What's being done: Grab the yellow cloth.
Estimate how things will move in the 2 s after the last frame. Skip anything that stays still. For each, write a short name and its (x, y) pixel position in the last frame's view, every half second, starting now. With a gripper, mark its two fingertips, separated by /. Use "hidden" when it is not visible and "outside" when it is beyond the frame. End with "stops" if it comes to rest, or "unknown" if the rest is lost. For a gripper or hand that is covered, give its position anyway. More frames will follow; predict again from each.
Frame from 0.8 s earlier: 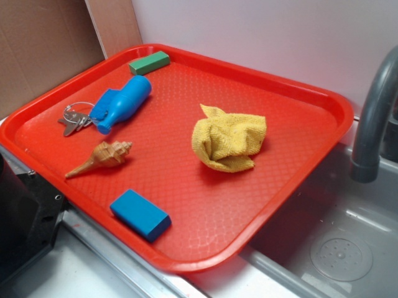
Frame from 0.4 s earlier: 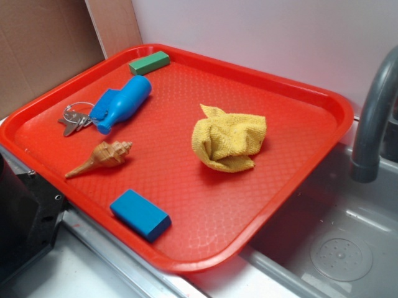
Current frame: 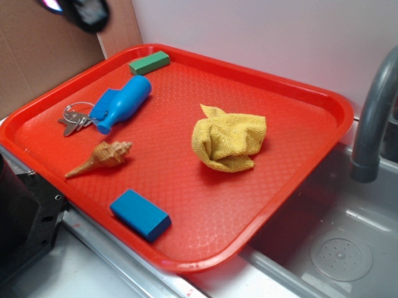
yellow cloth: (228, 139) (227, 140) (225, 140) (191, 115) (99, 22)
robot's right gripper: (69, 7)/(97, 18) (186, 69)/(209, 97) (218, 140)/(235, 167) (190, 127)/(199, 138) (98, 27)/(110, 30)

